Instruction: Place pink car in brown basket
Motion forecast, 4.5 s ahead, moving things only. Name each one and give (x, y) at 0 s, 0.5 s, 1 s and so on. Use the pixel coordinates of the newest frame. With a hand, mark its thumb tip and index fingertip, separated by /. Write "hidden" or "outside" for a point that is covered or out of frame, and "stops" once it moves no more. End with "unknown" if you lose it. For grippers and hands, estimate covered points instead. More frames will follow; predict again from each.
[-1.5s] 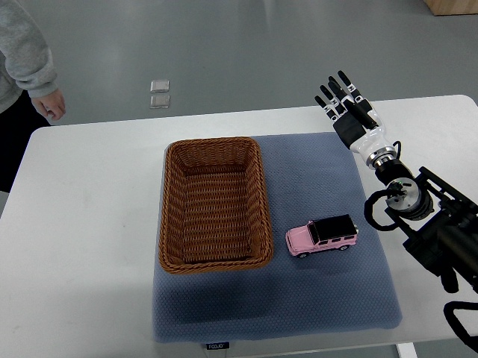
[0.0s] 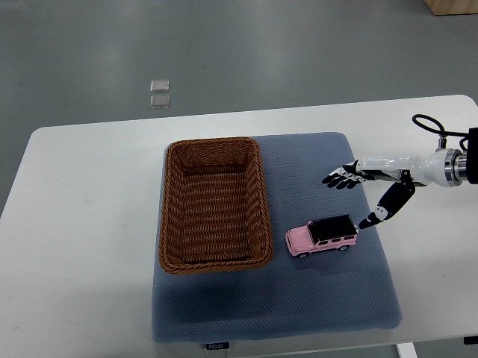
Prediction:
pink toy car with black roof: (322, 236) (322, 236) (326, 224) (338, 193) (298, 187) (245, 187) (213, 191) (213, 203) (214, 207) (214, 207)
right black and white robot hand: (361, 226)/(329, 186) (350, 240)/(321, 200) (348, 236)/(322, 199) (358, 202)/(337, 174) (317, 194)/(298, 167) (262, 192)/(245, 165) (233, 170)/(221, 138) (244, 117)/(241, 72) (310, 79)/(319, 45) (370, 107)/(366, 82)

